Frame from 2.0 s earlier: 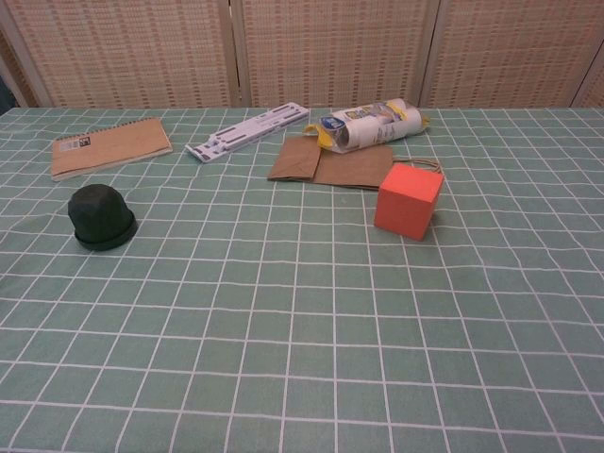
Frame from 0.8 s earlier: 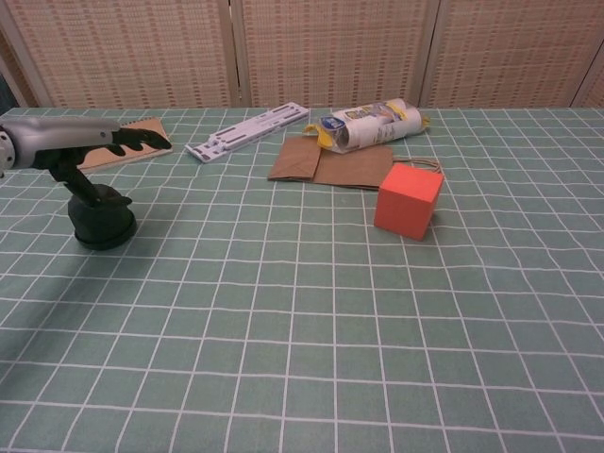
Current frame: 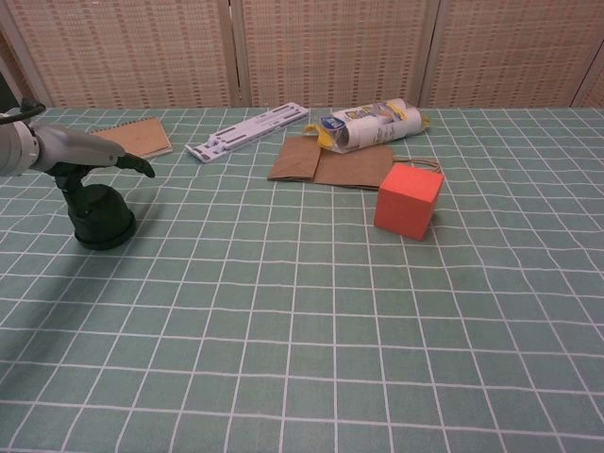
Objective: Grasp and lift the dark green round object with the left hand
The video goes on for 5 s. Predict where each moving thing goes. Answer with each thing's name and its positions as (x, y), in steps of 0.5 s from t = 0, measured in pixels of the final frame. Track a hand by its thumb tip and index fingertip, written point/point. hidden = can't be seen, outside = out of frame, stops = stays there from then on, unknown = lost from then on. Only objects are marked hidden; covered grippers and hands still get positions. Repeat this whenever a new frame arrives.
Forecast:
dark green dice cup cover: (100, 213) (100, 213) (95, 215) (92, 218) (86, 222) (88, 218) (90, 207) (131, 178) (124, 122) (91, 163) (101, 190)
dark green round base tray: (106, 228) (106, 228) (101, 230) (97, 233) (92, 237) (95, 233) (97, 222) (144, 193) (152, 129) (101, 176) (111, 204)
left robot hand: (89, 216)/(154, 176) (83, 229)/(146, 193) (82, 234)/(132, 215) (79, 237)/(131, 218) (81, 240)/(125, 222) (87, 237)/(126, 216) (86, 229)/(127, 204) (131, 191)/(168, 163) (129, 117)/(159, 101) (89, 184)/(127, 155) (97, 208)/(138, 181)

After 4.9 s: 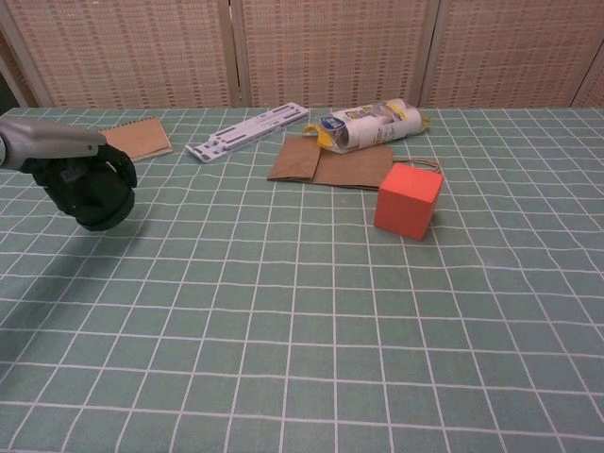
dark green dice cup cover: (97, 194) (116, 172) (99, 186) (85, 210) (84, 216) (85, 215) (85, 216) (88, 214) (92, 210) (88, 196) (58, 196)
dark green round base tray: (106, 208) (131, 187) (109, 200) (92, 224) (91, 231) (91, 230) (92, 231) (94, 229) (99, 228) (103, 228) (106, 228)
left robot hand: (92, 214)/(134, 186) (115, 184)/(152, 159) (93, 206)/(135, 179) (79, 233)/(121, 203) (75, 242)/(135, 188) (71, 233)/(133, 177) (56, 228)/(102, 184) (64, 222)/(102, 189) (68, 219)/(105, 184) (63, 204)/(100, 168) (36, 203)/(68, 167)

